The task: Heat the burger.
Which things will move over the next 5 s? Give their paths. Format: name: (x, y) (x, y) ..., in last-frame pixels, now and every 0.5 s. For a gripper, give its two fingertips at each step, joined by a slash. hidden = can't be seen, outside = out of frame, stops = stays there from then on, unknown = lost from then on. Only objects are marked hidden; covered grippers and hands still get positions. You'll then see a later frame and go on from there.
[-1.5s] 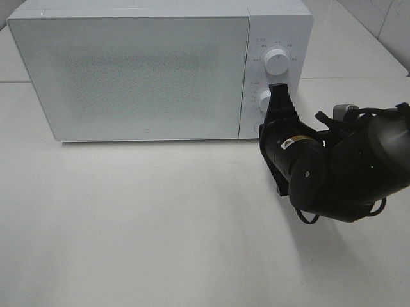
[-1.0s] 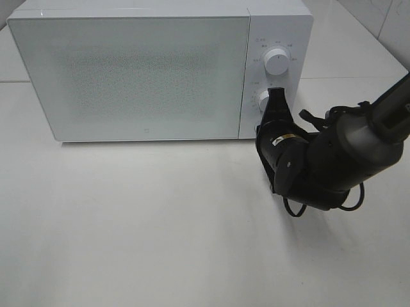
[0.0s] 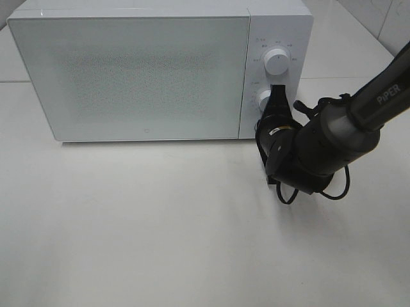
white microwave door: (137, 78) (131, 92) (125, 106) (85, 130) (60, 142) (51, 146) stops
right gripper: (263, 123)/(263, 129) (263, 123)/(263, 129) (262, 123)/(262, 129) (262, 123)/(262, 129) (258, 123)/(258, 129) (249, 131)/(251, 137) (236, 150)/(239, 154) (226, 174)/(231, 180) (247, 165)/(253, 175) (258, 184)/(272, 175) (241, 164)/(256, 161)

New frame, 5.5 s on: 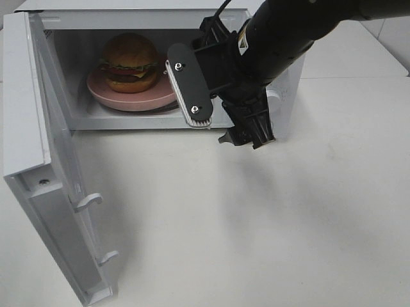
pink plate: (138, 83) (138, 83) (138, 83) (138, 83) (138, 83) (138, 83) (139, 85) (144, 88) (150, 90) (157, 94) (167, 101)
burger: (130, 63) (130, 63) (130, 63) (130, 63) (130, 63) (130, 63) (131, 64) (135, 67) (141, 69) (147, 72) (154, 77)
right gripper: (220, 141)/(236, 142) (196, 134)/(209, 138) (173, 128)/(182, 133) (162, 119)/(166, 132) (154, 112)/(156, 130) (149, 104)/(149, 128) (148, 107)/(149, 115) (152, 109)/(153, 116) (161, 113)/(162, 120) (171, 117)/(172, 124) (188, 125)/(190, 132)

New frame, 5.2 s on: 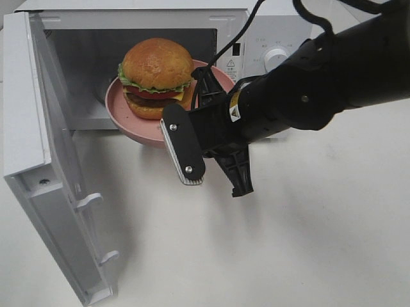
pink plate: (170, 104) (208, 114) (242, 131) (286, 142) (360, 141) (390, 159) (407, 181) (409, 211) (409, 220) stops
burger: (157, 79) (193, 86) (228, 99) (272, 107) (348, 109) hidden hidden hidden hidden hidden hidden
right gripper: (195, 128)/(197, 136) (240, 138)/(242, 146) (281, 159)/(282, 168) (331, 171)/(333, 180) (396, 172)/(397, 181) (409, 191)/(409, 201) (409, 216)/(409, 225) (409, 238)/(409, 247) (409, 243)/(409, 251) (409, 244)/(409, 253) (409, 223)/(384, 240)

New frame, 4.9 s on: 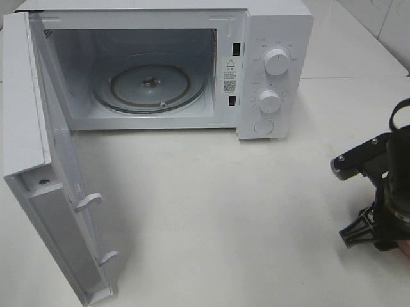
right gripper: (409, 229)/(387, 247) (407, 201)/(372, 214) outside outside outside outside outside outside outside outside outside

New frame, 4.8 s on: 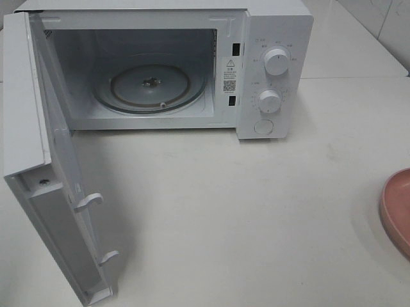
white microwave door: (51, 146) (51, 146) (51, 146) (51, 146) (51, 146) (51, 146) (51, 146) (102, 111) (135, 87) (137, 81) (137, 78)
left gripper: outside outside outside outside outside outside (8, 119)/(12, 127) (68, 99)/(73, 105) (122, 79)/(128, 83) (161, 67)/(168, 69) (184, 68)/(191, 70)

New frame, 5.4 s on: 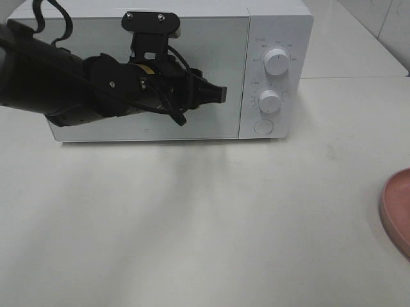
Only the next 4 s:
left gripper: (194, 73)/(201, 75) (200, 195)/(222, 199) (82, 174)/(141, 187) outside outside outside outside outside outside

